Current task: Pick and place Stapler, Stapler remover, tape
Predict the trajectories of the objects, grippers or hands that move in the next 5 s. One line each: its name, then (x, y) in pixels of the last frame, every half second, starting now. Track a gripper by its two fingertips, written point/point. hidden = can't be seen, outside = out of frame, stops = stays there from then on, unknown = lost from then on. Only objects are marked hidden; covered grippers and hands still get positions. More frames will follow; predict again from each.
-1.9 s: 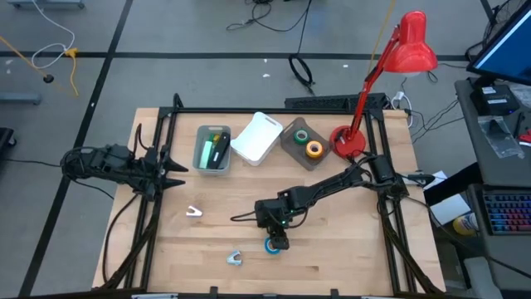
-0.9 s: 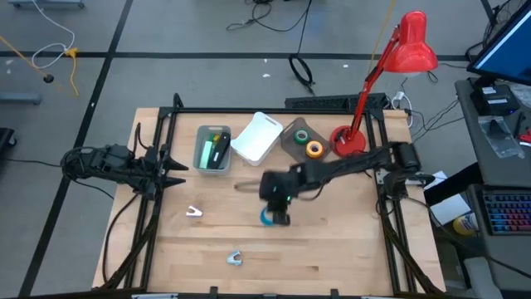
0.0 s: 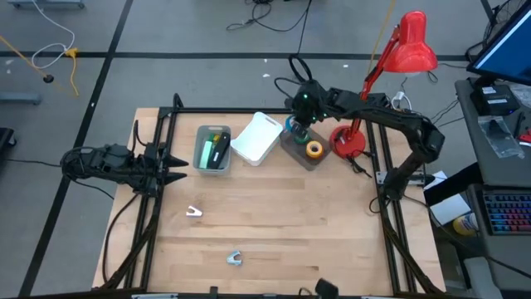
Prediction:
blue tape roll: (293, 124) (299, 130) (301, 135) stops
robot's left gripper: (189, 165)/(188, 175) (189, 165)/(188, 175) (189, 165)/(188, 175) (189, 165)/(188, 175) (189, 165)/(188, 175) (189, 165)/(188, 175) (193, 172)/(190, 181) (208, 188)/(207, 198) (203, 195)/(207, 204) (190, 202)/(196, 211) (196, 205)/(200, 216)
robot's right gripper: (295, 119)/(296, 118) (302, 128)/(303, 126) (305, 134)/(306, 132) (301, 133)/(303, 130) (301, 128)/(304, 122) (300, 133)/(301, 131) (305, 159)/(305, 159) (316, 171)/(316, 171) (325, 166)/(325, 166) stops

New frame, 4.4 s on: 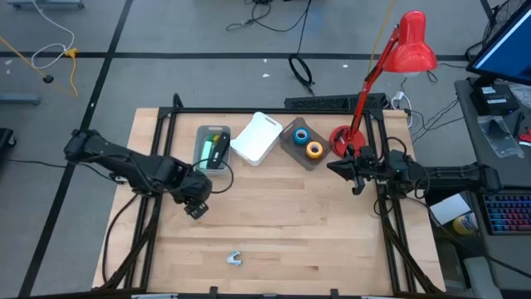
robot's left gripper: (185, 200)/(193, 208) (196, 205)/(200, 216) (191, 204)/(194, 215) (189, 210)/(191, 221) (190, 210)/(191, 222) (188, 212)/(188, 224) (189, 211)/(190, 221) (190, 218)/(190, 219) (206, 224)/(207, 224) (238, 185)/(238, 186) (254, 138)/(255, 138)

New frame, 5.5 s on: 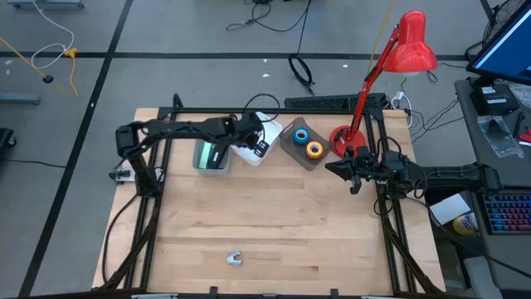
robot's left gripper: (256, 139)/(257, 139) (254, 141)/(254, 142) (254, 142)/(255, 142) (253, 143)/(254, 143) (253, 144)/(255, 146) (254, 140)/(256, 142) (252, 162)/(253, 165) (244, 223)/(243, 227) (235, 246)/(235, 250) (235, 244)/(235, 248) (235, 241)/(236, 250)

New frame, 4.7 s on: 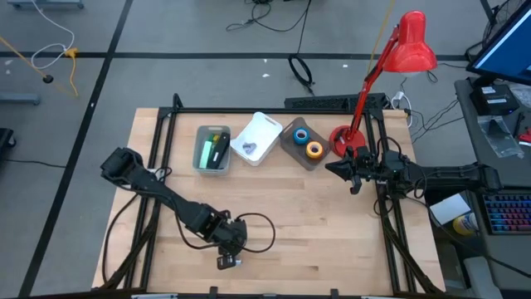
light blue staple remover: (234, 258) (234, 258) (234, 258) (234, 258) (234, 258) (234, 258) hidden (251, 193) (256, 146) (260, 128) (262, 130)
robot's left gripper: (234, 244)/(235, 248) (234, 243)/(235, 254) (233, 245)/(234, 255) (234, 247)/(235, 257) (235, 248)/(236, 255) (235, 251)/(235, 252) (237, 245)/(237, 245) (248, 189)/(248, 189) (256, 134)/(256, 134) (257, 127)/(257, 127) (259, 130)/(259, 130)

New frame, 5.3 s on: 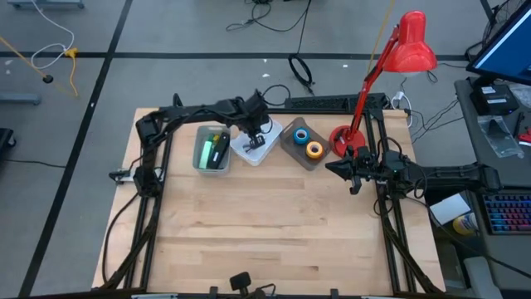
robot's left gripper: (259, 131)/(259, 131) (261, 127)/(262, 131) (247, 123)/(251, 128) (233, 145)/(236, 152) (228, 166)/(230, 174) (204, 170)/(204, 177) (191, 172)/(189, 179) (203, 178)/(201, 185) (207, 180)/(205, 187) stops
robot's right gripper: (325, 165)/(325, 165) (325, 165)/(325, 165) (325, 165)/(325, 165) (325, 166)/(325, 165) (325, 166)/(325, 166) (328, 171)/(328, 171) (332, 177)/(332, 177) (329, 174)/(329, 174) (328, 161)/(328, 161) (327, 171)/(327, 171) (327, 172)/(327, 172)

